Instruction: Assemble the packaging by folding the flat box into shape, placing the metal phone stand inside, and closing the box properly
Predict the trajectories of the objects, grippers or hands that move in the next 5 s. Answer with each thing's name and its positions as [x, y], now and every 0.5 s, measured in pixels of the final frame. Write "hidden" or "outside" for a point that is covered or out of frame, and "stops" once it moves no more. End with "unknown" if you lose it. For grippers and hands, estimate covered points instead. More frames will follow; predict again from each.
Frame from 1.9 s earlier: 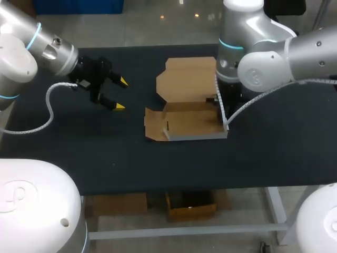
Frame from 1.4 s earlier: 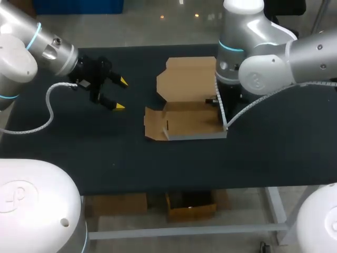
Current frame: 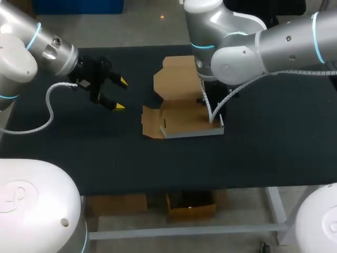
robot's left gripper: [122, 95] [122, 95] [122, 95] [122, 95] [122, 95] [122, 95] [122, 95] [122, 95] [121, 102] [129, 108] [131, 106]

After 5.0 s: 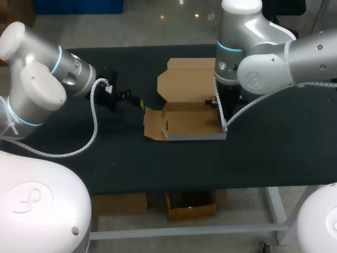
robot's left gripper: [131, 106] [135, 112] [138, 112] [142, 116] [148, 120] [153, 118] [162, 112] [159, 109] [141, 108] [134, 111] [139, 117]

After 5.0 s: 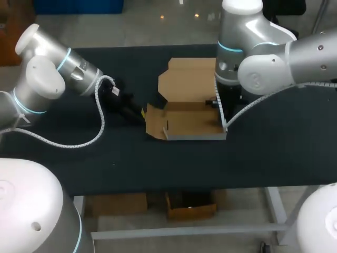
robot's left gripper: [139, 117] [146, 118] [157, 115] [164, 114] [167, 115] [169, 114] [168, 114] [167, 117] [166, 118] stops

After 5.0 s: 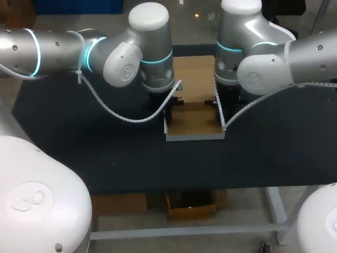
cardboard box: [191, 99] [190, 99] [189, 99] [186, 99] [184, 99] stops
robot's left gripper: [164, 120] [163, 120] [162, 120] [159, 120] [156, 120] [154, 120] [154, 120] [155, 120] [153, 120] [153, 118] [149, 116]
robot's right gripper: [226, 122] [224, 115] [231, 114] [238, 112] [241, 112] [257, 115] [258, 117] [258, 118] [257, 117] [258, 116] [260, 115]

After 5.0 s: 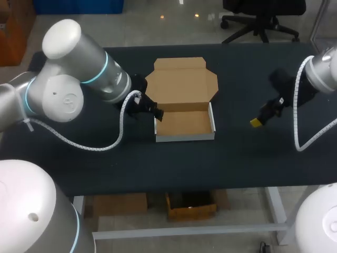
robot's left gripper: [149, 116] [135, 115] [122, 114] [111, 112] [102, 112] [100, 118] [100, 117] [99, 117] [98, 116] [98, 114] [91, 109]
robot's right gripper: [260, 115] [268, 116] [275, 120] [284, 119] [297, 119] [301, 119] [305, 115] [304, 117] stops

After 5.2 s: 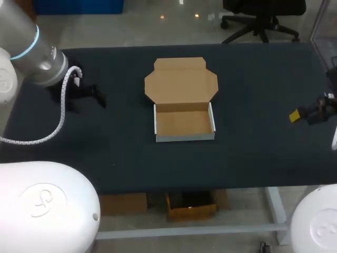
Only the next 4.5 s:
robot's left gripper: [89, 106] [79, 100] [72, 98] [72, 97] [69, 96] [58, 93] [55, 88] [54, 83] [55, 77] [50, 74]

